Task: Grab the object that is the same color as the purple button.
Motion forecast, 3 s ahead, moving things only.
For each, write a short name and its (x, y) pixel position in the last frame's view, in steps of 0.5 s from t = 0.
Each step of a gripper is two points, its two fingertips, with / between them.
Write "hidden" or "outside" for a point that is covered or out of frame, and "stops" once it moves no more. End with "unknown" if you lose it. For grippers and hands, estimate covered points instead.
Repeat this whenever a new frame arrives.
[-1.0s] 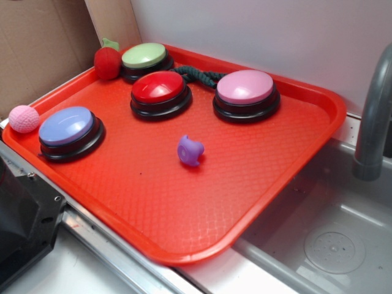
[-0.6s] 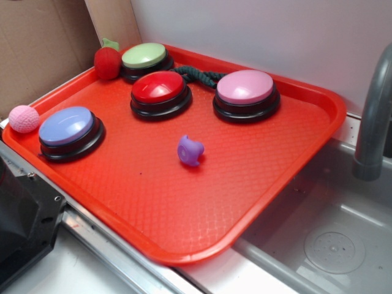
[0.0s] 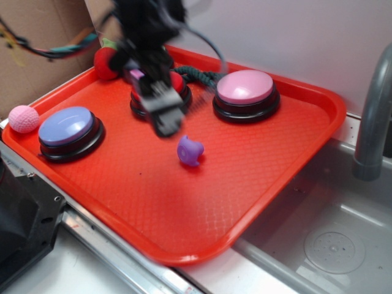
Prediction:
small purple rubber duck: (190, 151) (189, 151) (183, 151) (183, 151) (172, 118) hidden hidden
robot's right gripper: (152, 103)/(168, 135) (215, 155)/(221, 191) (192, 153)/(198, 187) (180, 159)/(187, 186) (183, 149)/(189, 169) (111, 48)/(123, 61) outside

